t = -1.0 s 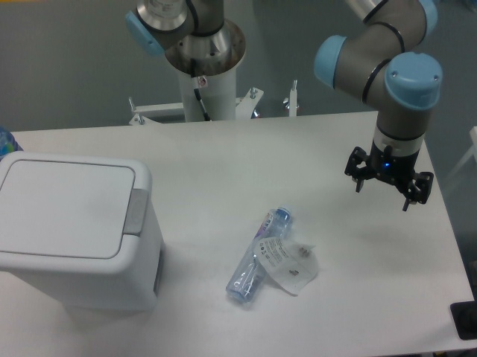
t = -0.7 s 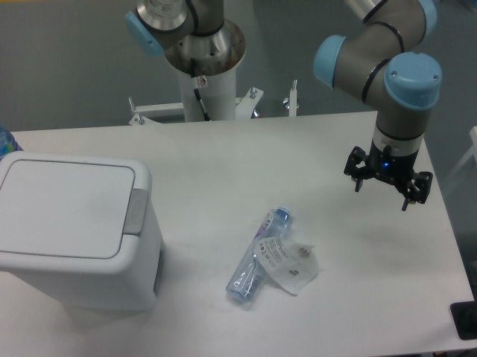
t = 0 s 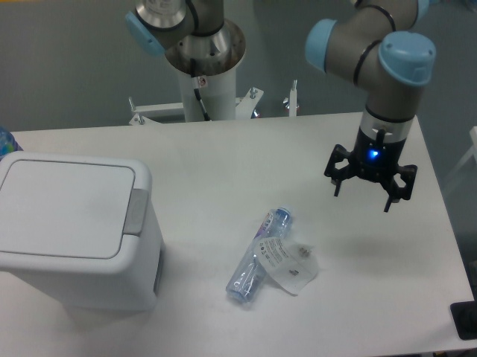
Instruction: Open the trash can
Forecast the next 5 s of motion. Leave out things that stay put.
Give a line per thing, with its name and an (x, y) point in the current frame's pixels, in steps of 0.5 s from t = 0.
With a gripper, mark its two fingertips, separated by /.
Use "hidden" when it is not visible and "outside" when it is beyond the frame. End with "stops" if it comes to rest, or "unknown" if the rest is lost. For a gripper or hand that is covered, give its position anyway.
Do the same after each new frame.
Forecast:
white trash can lid: (64, 208) (64, 208) (64, 208) (64, 208) (64, 208) (64, 208) (64, 208) (64, 208) (9, 186) stops
gripper: (386, 206)/(341, 191) (338, 216)/(288, 207) (281, 223)/(227, 210) (226, 218)/(170, 200) (212, 222)/(157, 204) (198, 226)/(145, 207) (189, 231)/(137, 212) (189, 230)/(137, 211) (195, 231)/(143, 213) (195, 230)/(141, 212) (291, 225)/(236, 214)

